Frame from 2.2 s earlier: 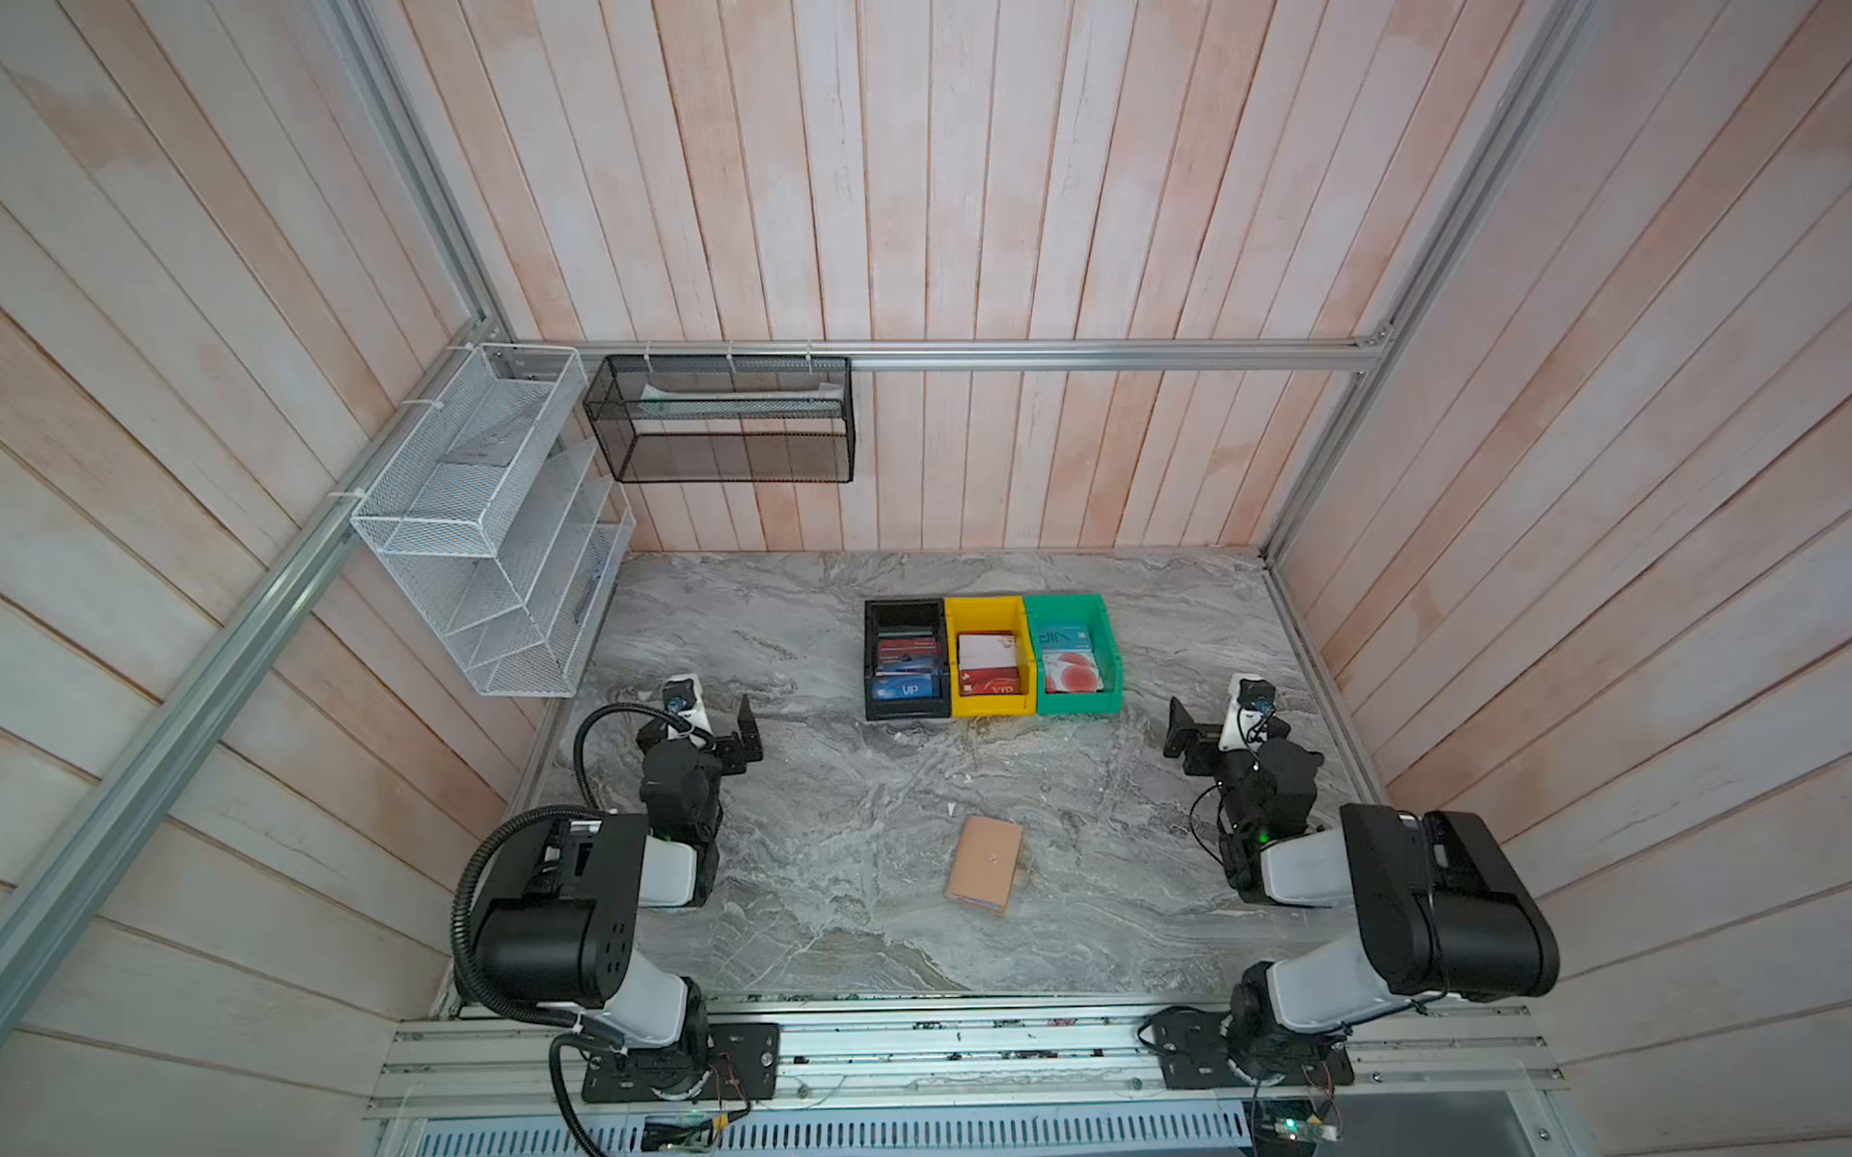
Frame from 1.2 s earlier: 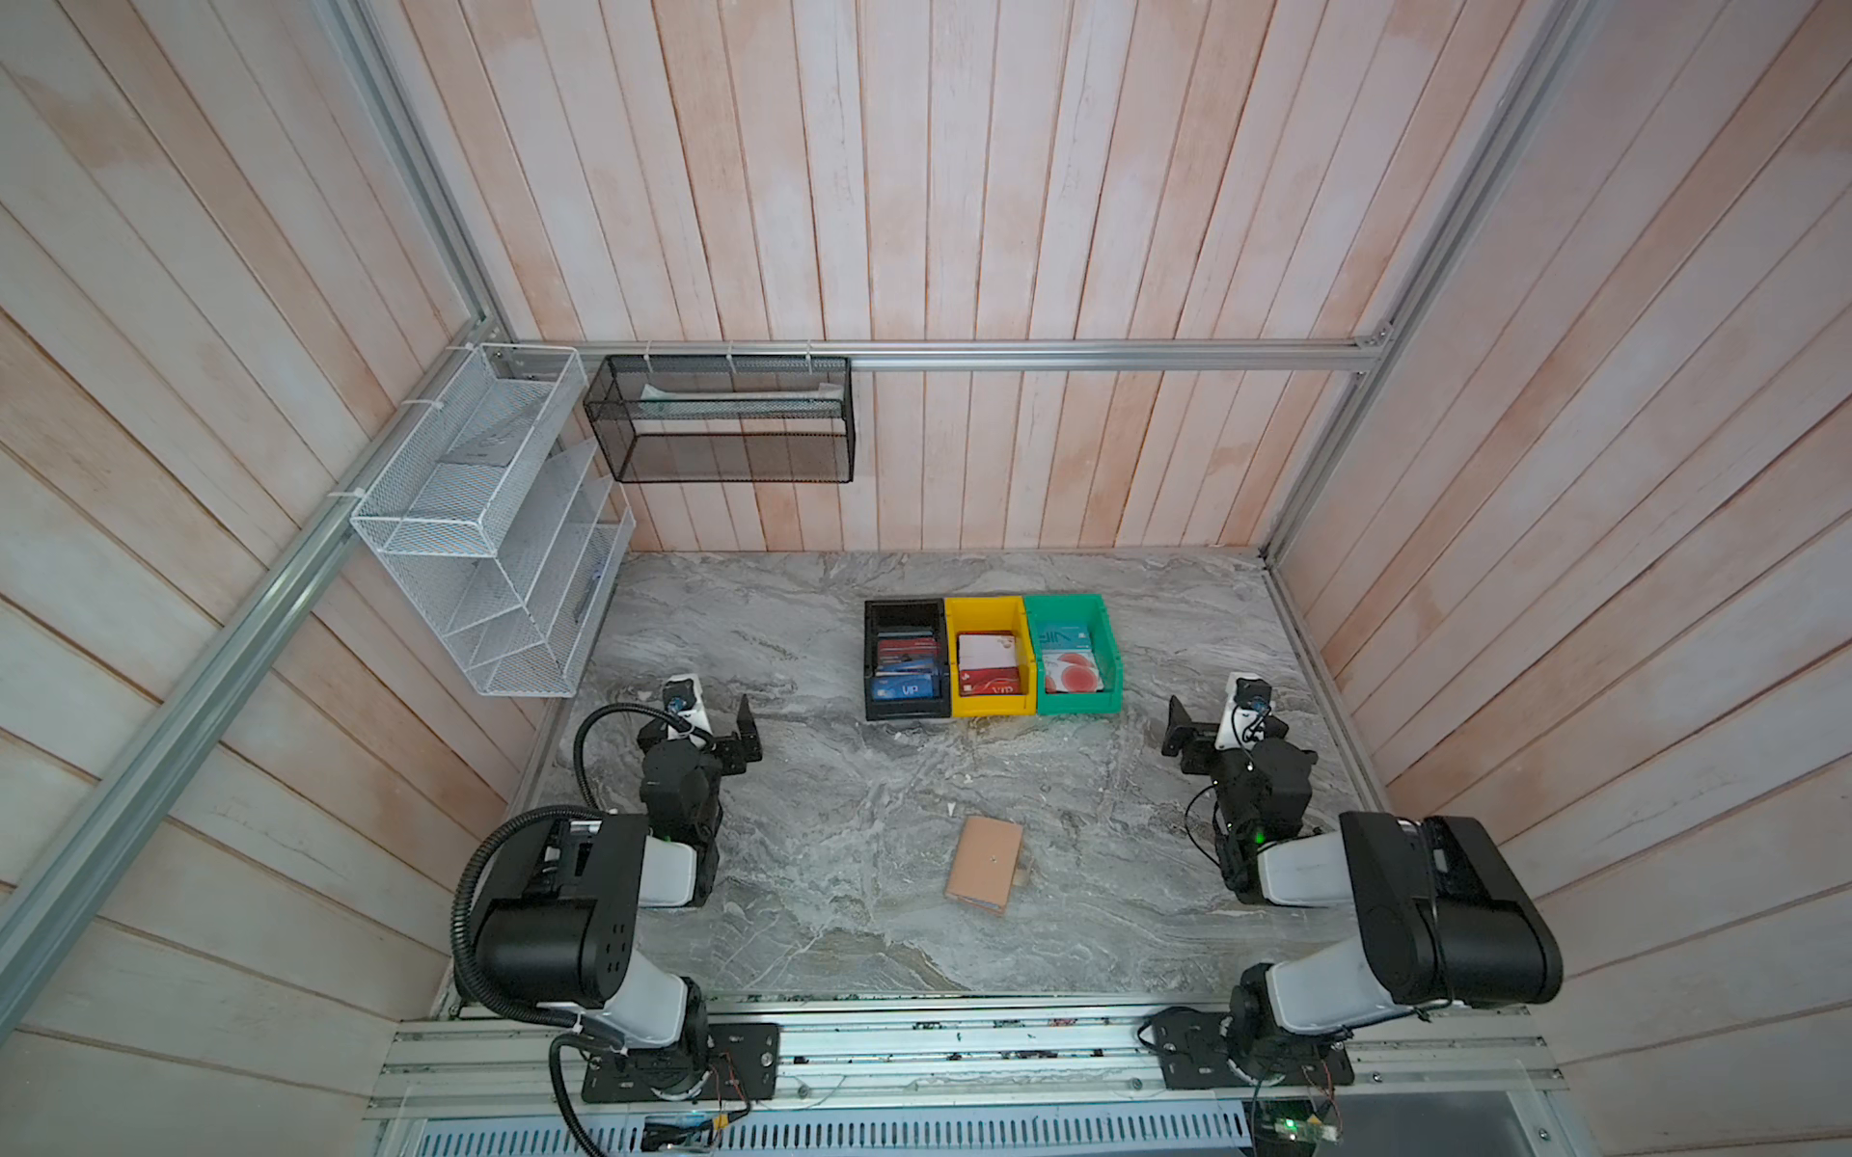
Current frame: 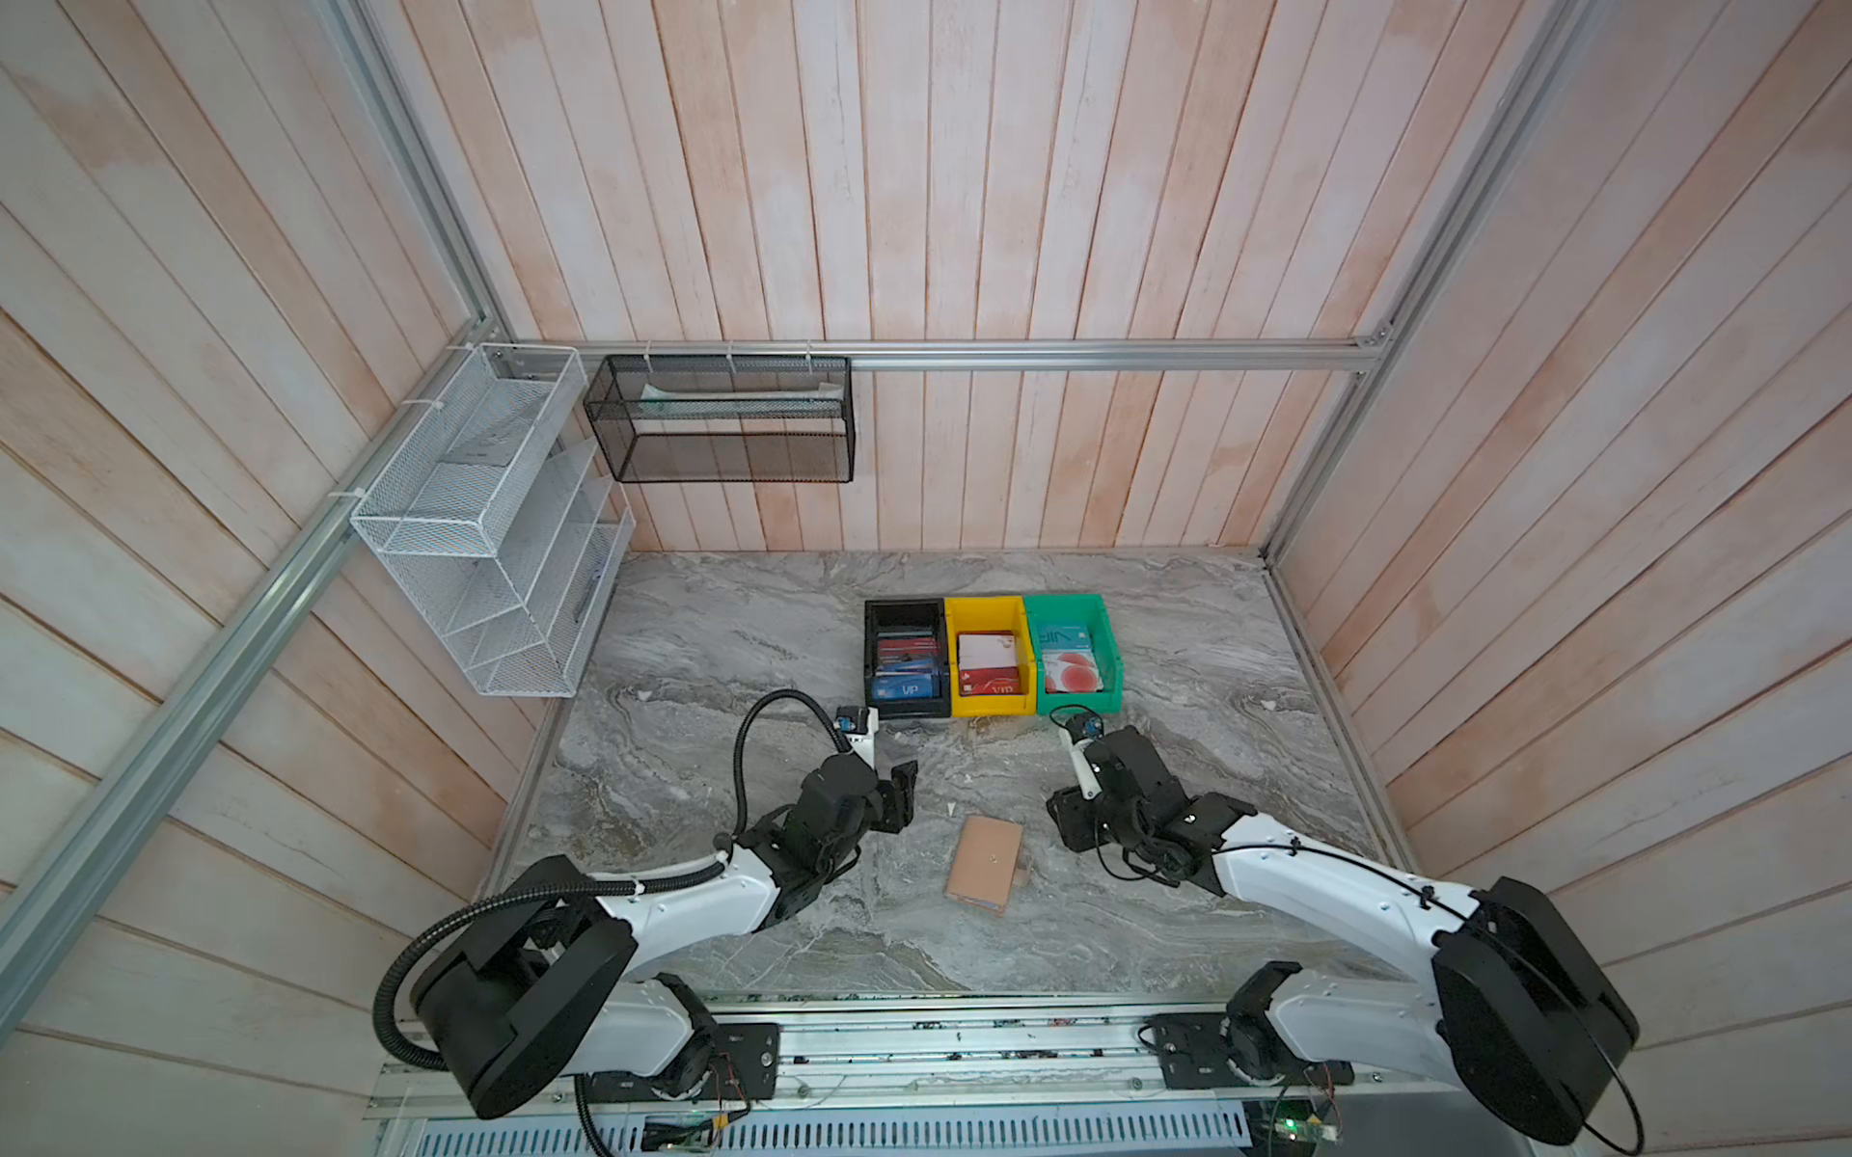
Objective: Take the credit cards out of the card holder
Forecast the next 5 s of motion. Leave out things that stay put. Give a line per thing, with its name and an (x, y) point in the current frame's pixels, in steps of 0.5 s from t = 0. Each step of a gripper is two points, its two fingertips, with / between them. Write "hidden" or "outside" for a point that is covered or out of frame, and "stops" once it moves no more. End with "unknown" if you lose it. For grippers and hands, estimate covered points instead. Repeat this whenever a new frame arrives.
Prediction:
tan card holder: (984, 859) (978, 859) (972, 859) (962, 856) (951, 846) (943, 832) stops
blue credit card: hidden hidden (972, 871) (968, 866) (957, 852) (946, 836) stops
robot's left gripper: (872, 762)/(915, 766) (889, 818)/(928, 818) (871, 849)/(911, 846) (851, 848)/(892, 843) (862, 849)/(904, 845) (851, 825)/(886, 814) (861, 805)/(892, 792) (876, 814)/(900, 801) (878, 815)/(895, 802) (889, 825)/(904, 813) (895, 828)/(907, 818)
robot's right gripper: (1051, 805)/(1081, 796) (1028, 849)/(1052, 839) (1000, 862)/(1020, 851) (963, 850)/(980, 838) (914, 820)/(930, 809) (926, 809)/(942, 800) (902, 807)/(913, 799) (901, 813)/(911, 806) (910, 817)/(920, 810) (919, 803)/(929, 796) (961, 830)/(971, 824)

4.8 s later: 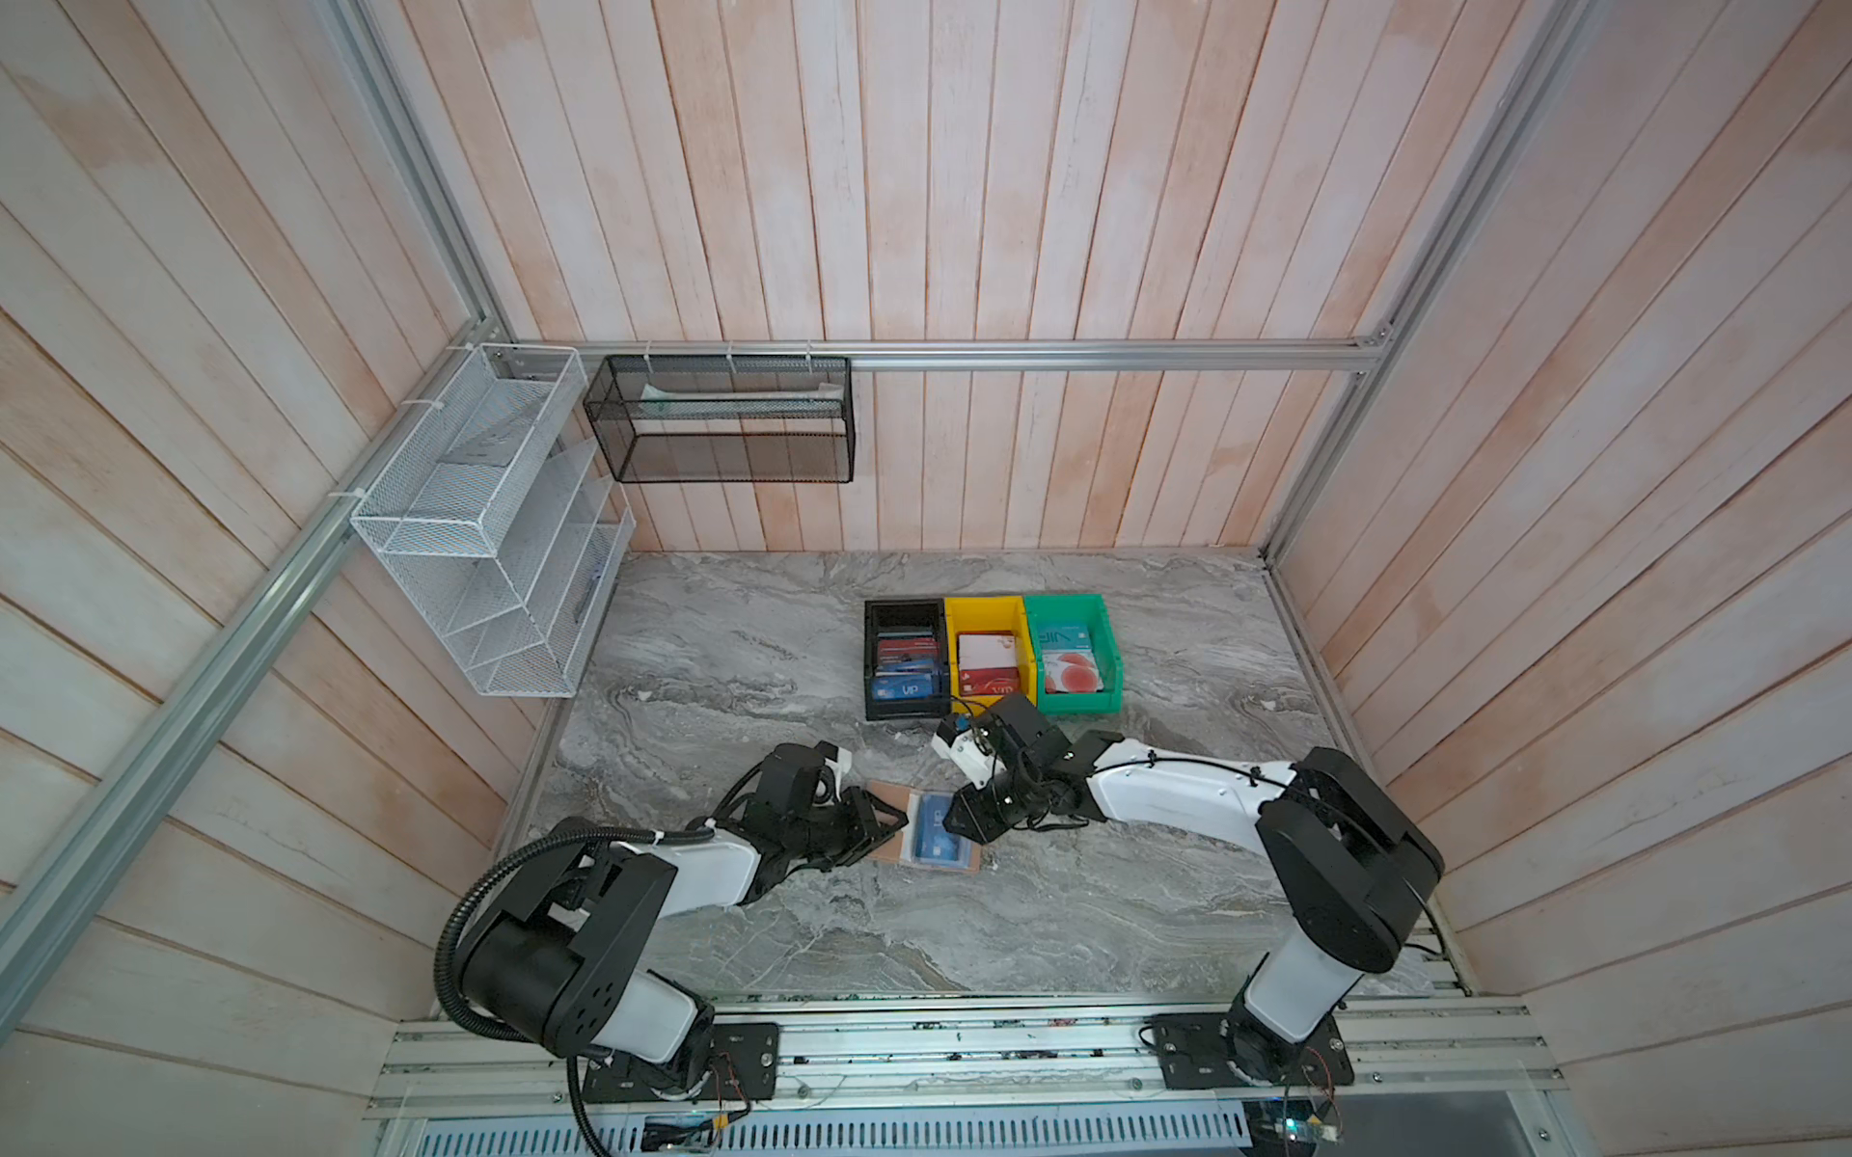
blue credit card: (937, 827) (937, 827) (935, 827) (932, 827) (932, 827) (932, 827) (932, 827) (930, 827) (924, 827) (898, 825) (882, 819)
robot's left gripper: (894, 830)/(907, 820) (896, 827)/(908, 817) (900, 830)/(912, 820) (909, 823)/(918, 815) (911, 822)/(918, 817) (912, 822)/(916, 819) (913, 821)/(916, 819) (916, 819)/(916, 819) (907, 823)/(907, 823) (878, 820)/(878, 820) (865, 812)/(865, 812)

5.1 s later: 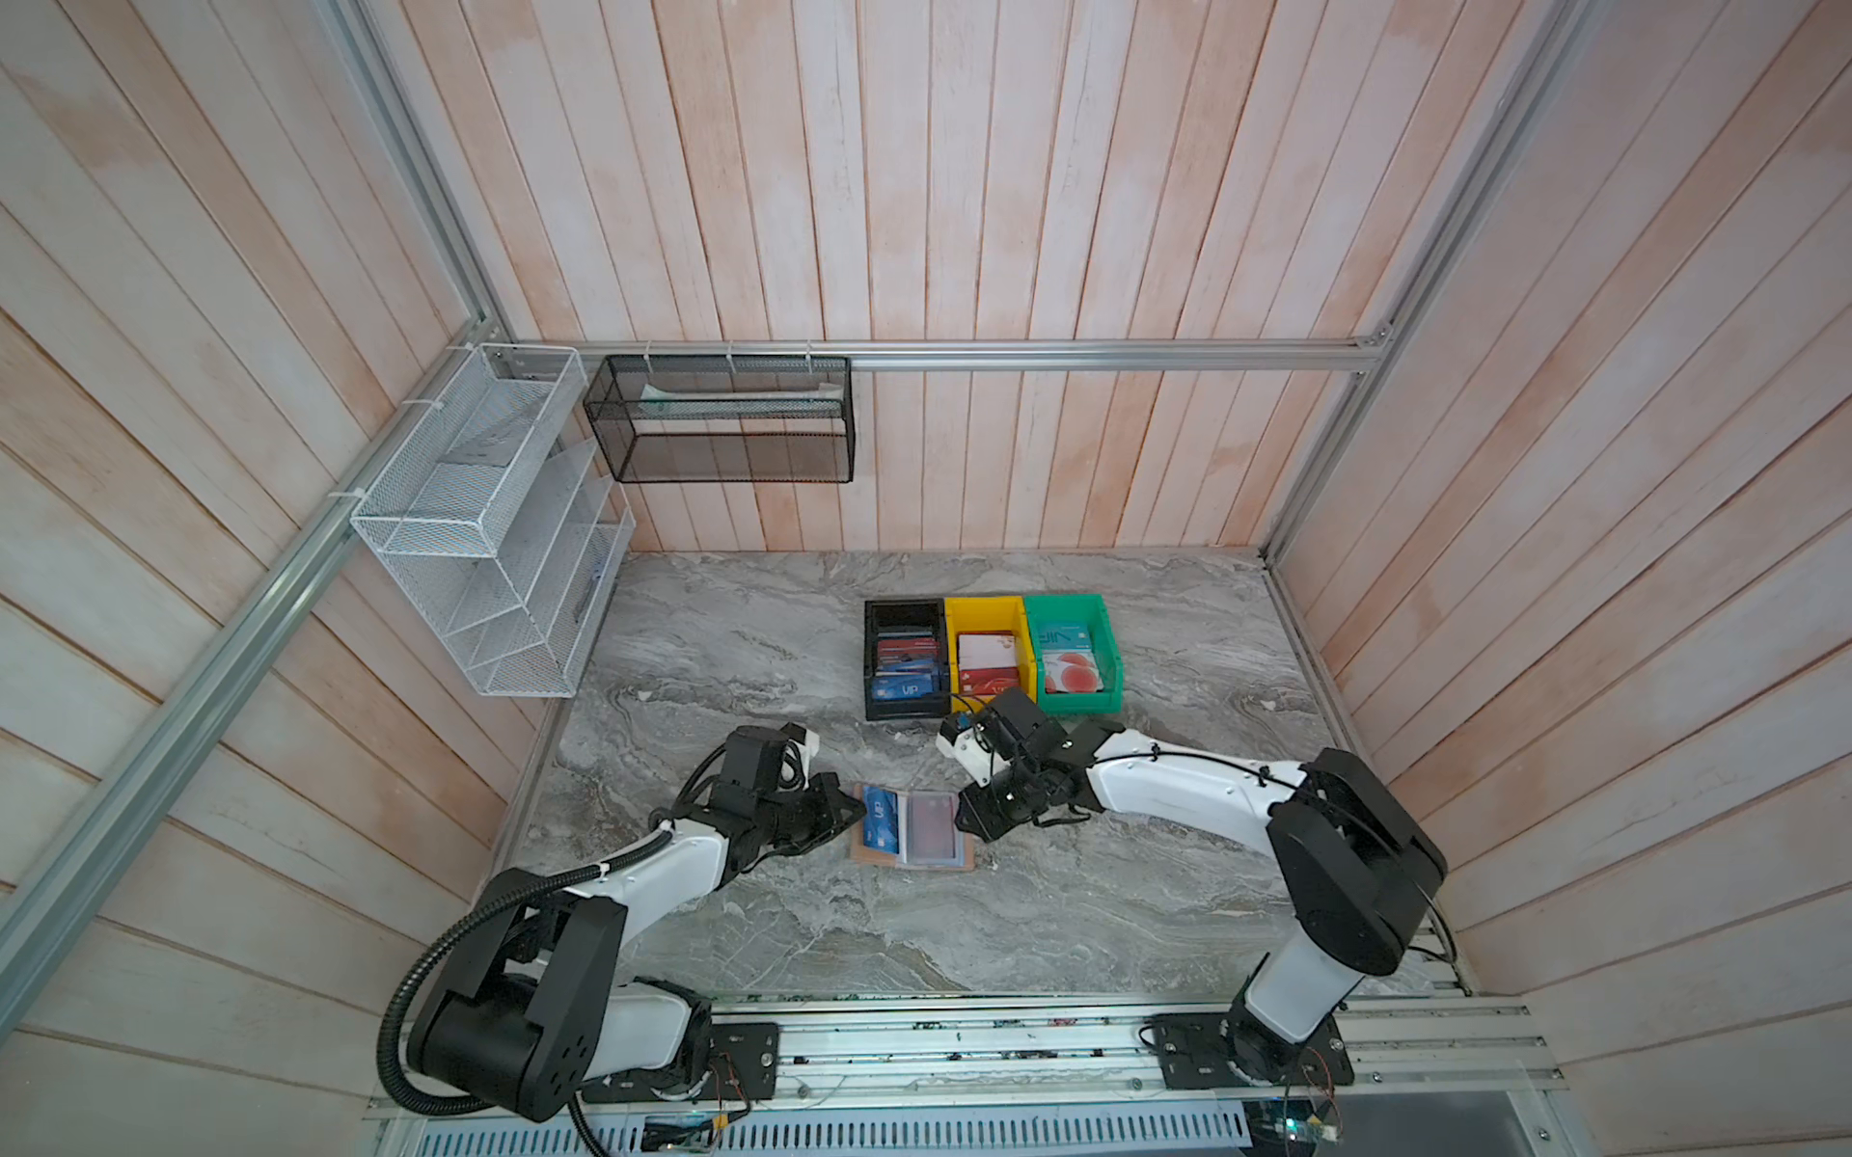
blue credit card: (880, 819) (897, 790) (916, 795) (929, 796) (933, 805) (934, 814) (933, 818) (937, 805) (947, 750) (951, 708) (949, 702)
robot's left gripper: (864, 810)/(864, 810) (878, 779)/(878, 779) (900, 782)/(900, 782) (912, 782)/(912, 782) (918, 790)/(918, 790) (920, 795)/(920, 795) (920, 798)/(920, 798) (903, 789)/(910, 785) (894, 767)/(904, 764) (897, 734)/(906, 733) (909, 725)/(917, 725)
robot's right gripper: (958, 824)/(967, 819) (944, 804)/(956, 796) (969, 778)/(977, 774) (957, 769)/(962, 766) (945, 770)/(948, 767) (937, 783)/(939, 781) (938, 786)/(938, 786) (937, 781)/(937, 781) (961, 705)/(961, 704) (967, 683)/(967, 683) (964, 675)/(964, 675)

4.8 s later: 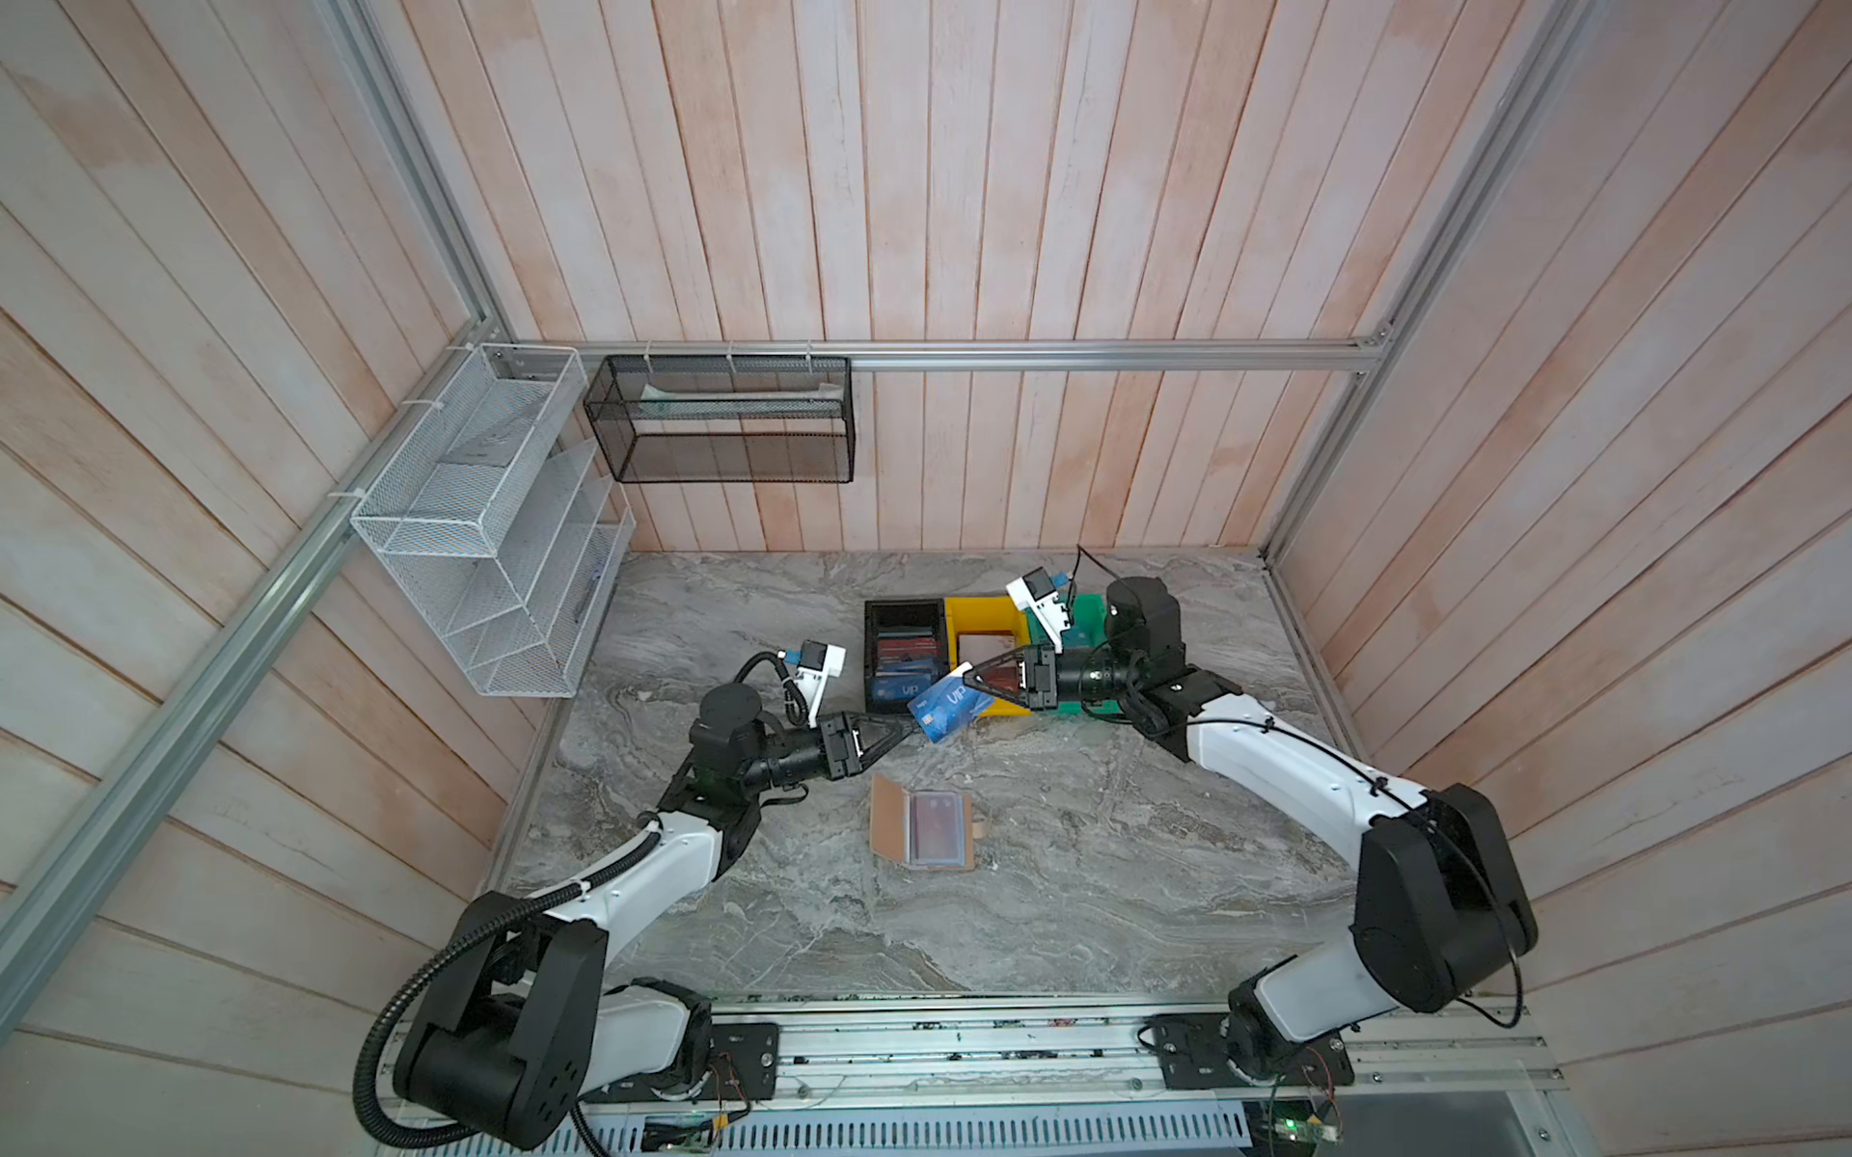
blue credit card: (949, 703) (949, 701) (949, 700) (947, 698) (948, 702) (944, 709) (944, 715) (946, 721) (948, 725) (945, 737) (941, 749)
robot's left gripper: (903, 726)/(912, 726) (917, 730)/(924, 730) (920, 727)/(926, 726) (929, 721)/(932, 721) (932, 721)/(932, 721) (923, 722)/(923, 722) (926, 732)/(926, 732) (925, 738)/(925, 738) (924, 746)/(924, 746) (922, 750)/(922, 750) (920, 760)/(920, 760)
robot's right gripper: (964, 677)/(964, 677) (964, 676)/(964, 676) (964, 676)/(964, 676) (960, 676)/(960, 676) (962, 677)/(962, 677) (957, 674)/(962, 671) (955, 659)/(957, 656) (960, 693)/(960, 690) (963, 697)/(962, 693) (971, 696)/(970, 692) (966, 720)/(966, 715)

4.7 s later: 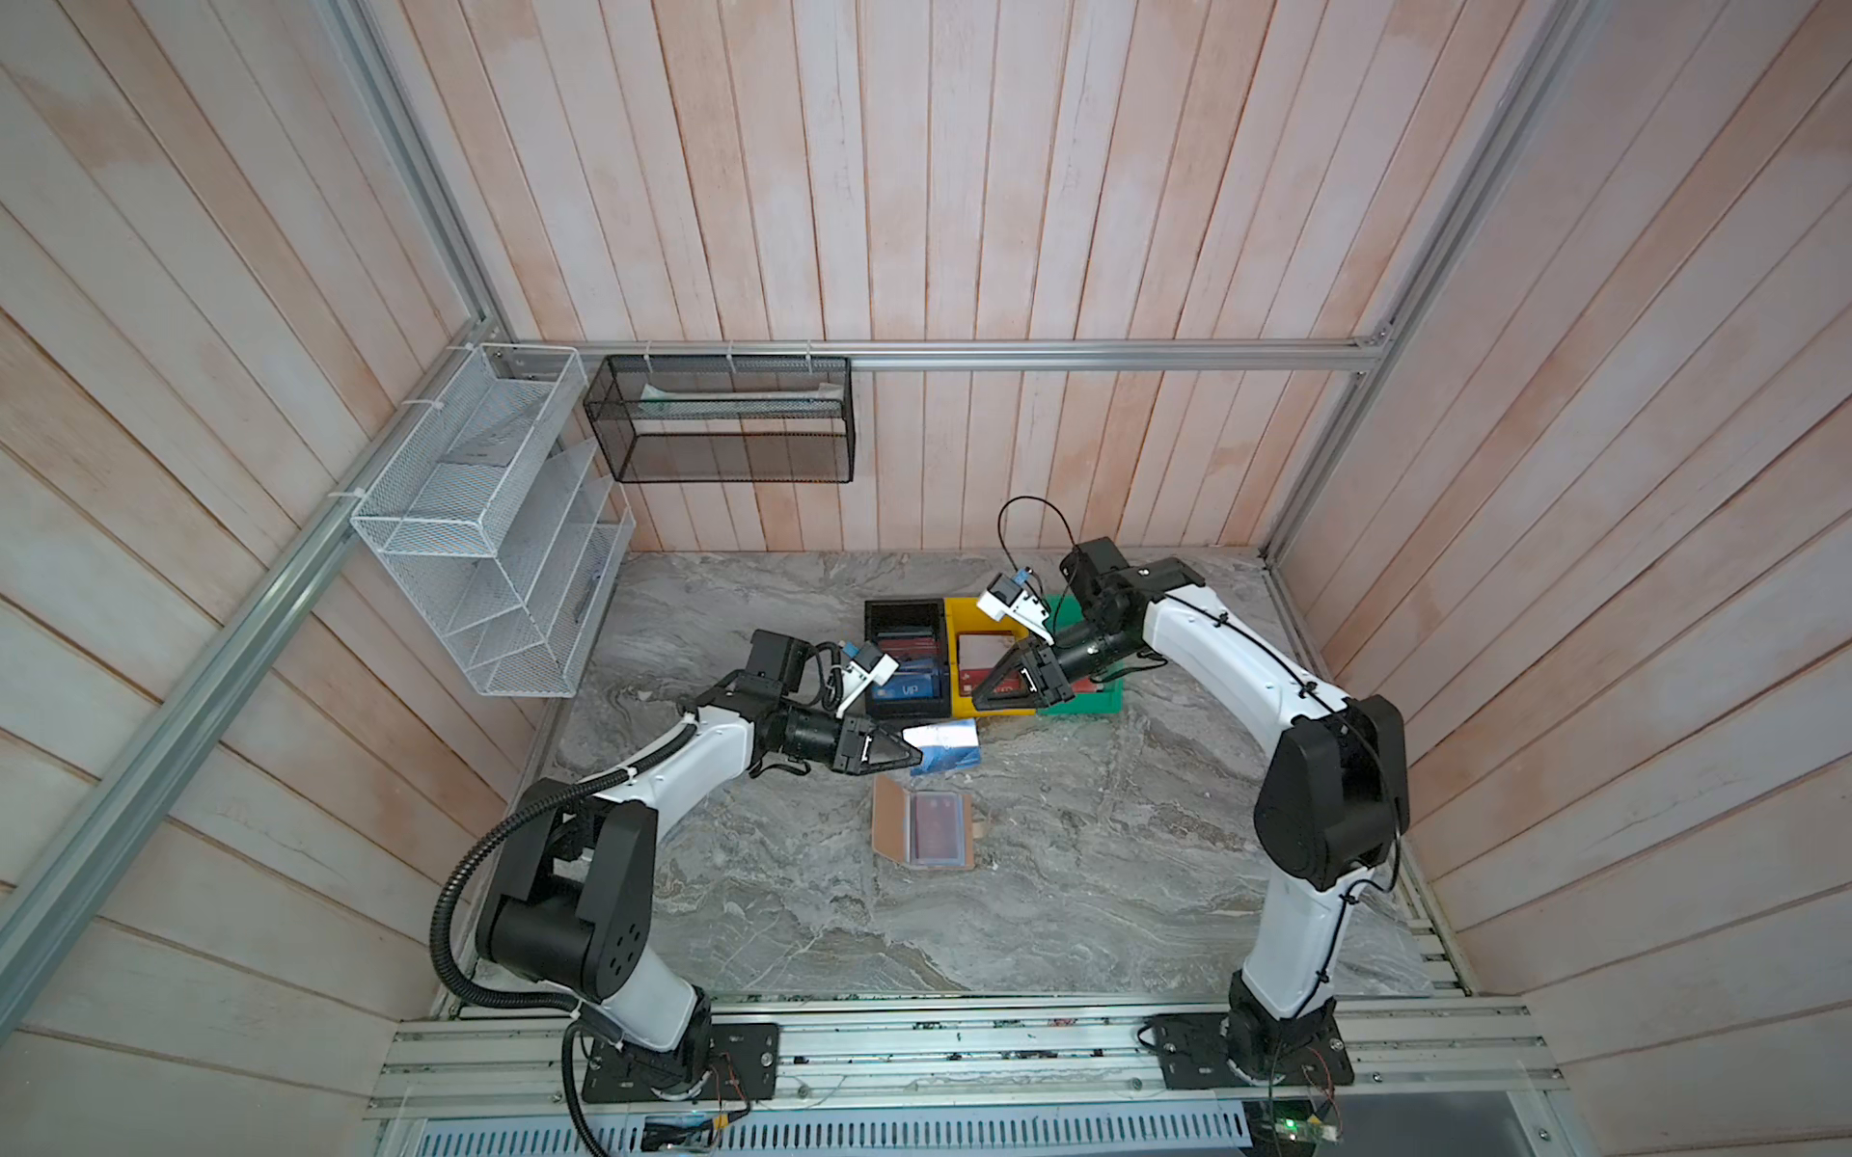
blue credit card: (940, 746) (942, 752) (943, 754) (943, 751) (935, 724) (915, 662) (912, 657) (908, 667) stops
robot's left gripper: (920, 759)/(920, 759) (920, 765)/(920, 765) (920, 763)/(920, 763) (919, 762)/(920, 763) (878, 723)/(891, 728) (876, 732)/(889, 731) (896, 781)/(909, 778) stops
robot's right gripper: (974, 705)/(974, 699) (963, 726)/(964, 720) (952, 739)/(952, 734) (949, 742)/(949, 742) (949, 727)/(949, 727) (921, 655)/(921, 655) (917, 650)/(917, 649) (909, 661)/(909, 661) stops

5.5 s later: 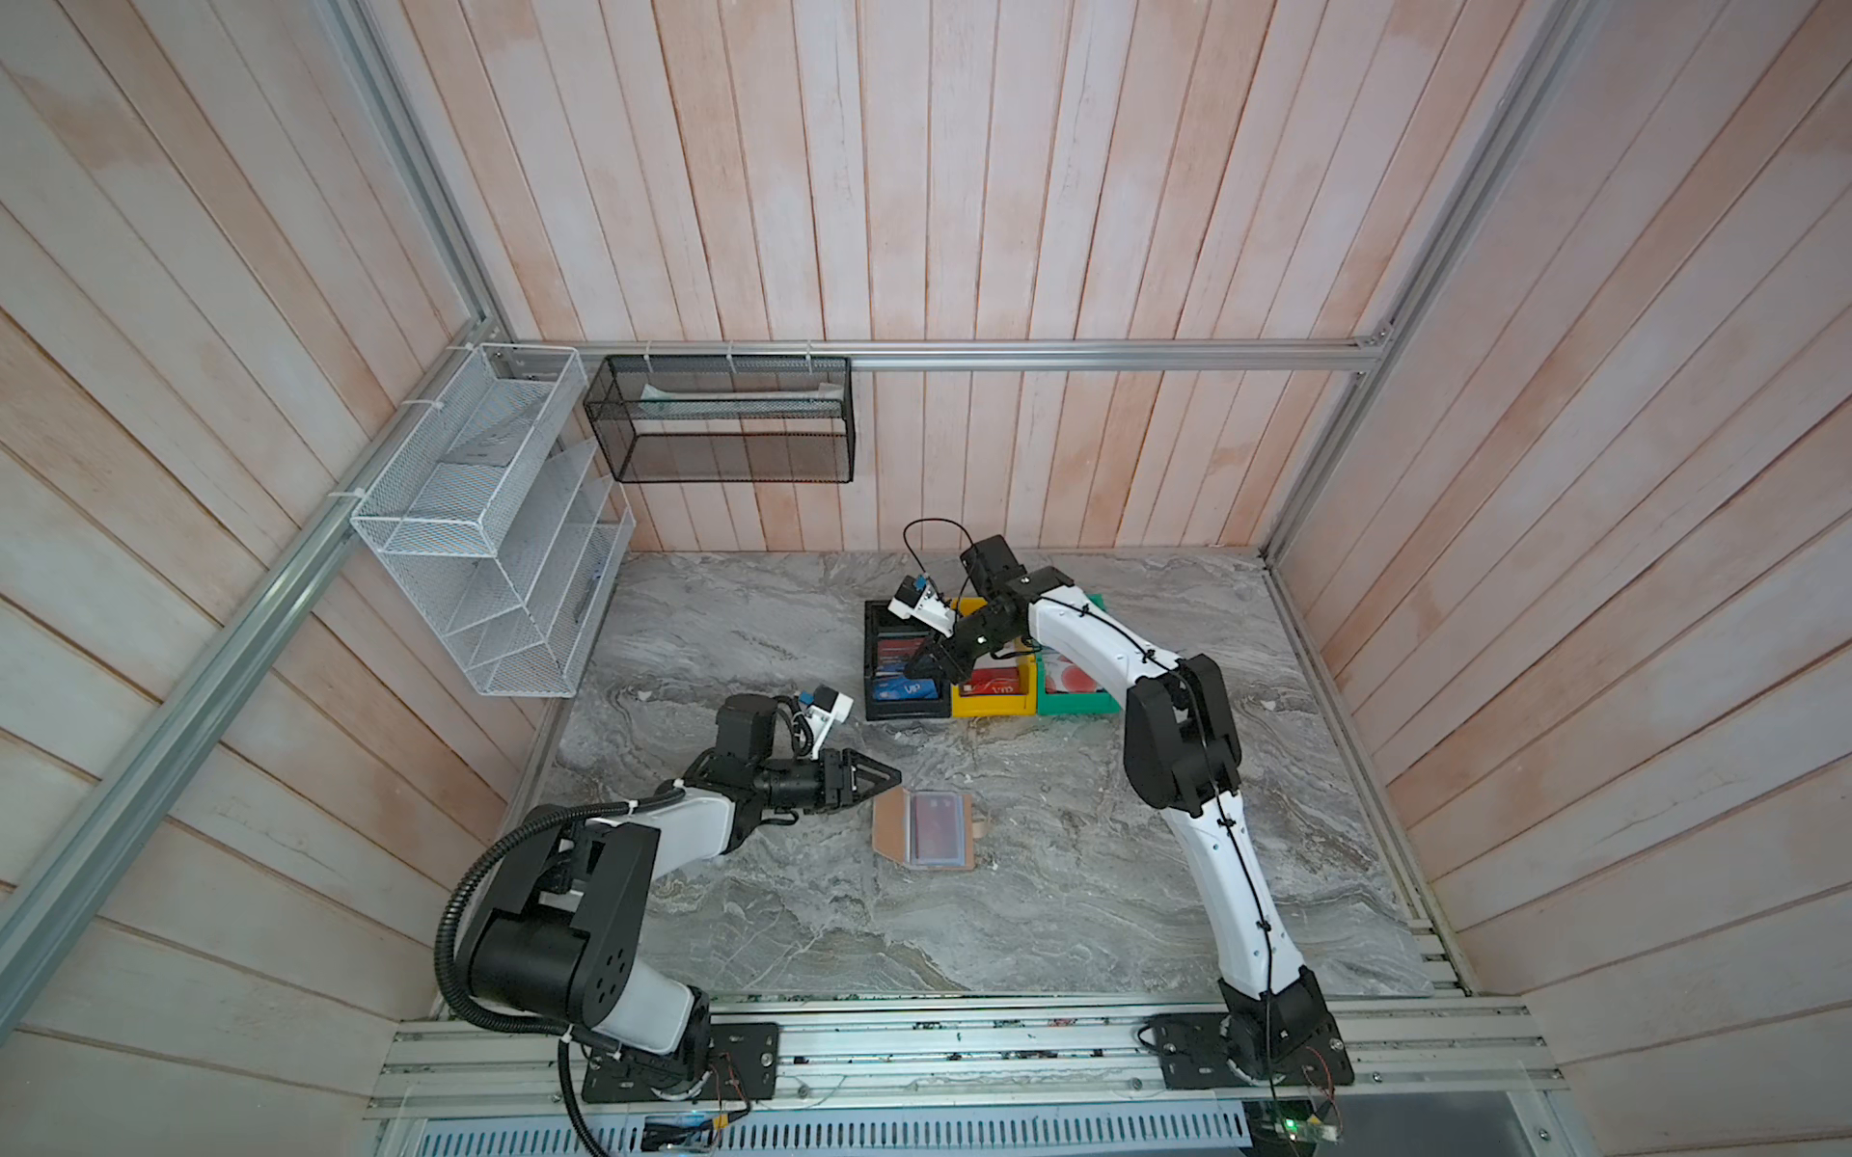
robot's left gripper: (887, 783)/(900, 778) (885, 783)/(897, 778) (885, 792)/(895, 787) (884, 805)/(888, 803) (880, 818)/(881, 817) (878, 819)/(879, 819) (868, 800)/(868, 800) (861, 829)/(861, 829) (863, 829)/(863, 829) (863, 830)/(863, 830) (865, 794)/(865, 794)
robot's right gripper: (904, 674)/(906, 672) (904, 680)/(907, 674) (926, 704)/(929, 699) (955, 794)/(955, 794) (958, 817)/(958, 816) (942, 817)/(943, 817) (945, 817)/(945, 817) (941, 820)/(941, 820) (932, 814)/(932, 814) (927, 819)/(927, 819) (890, 820)/(890, 820)

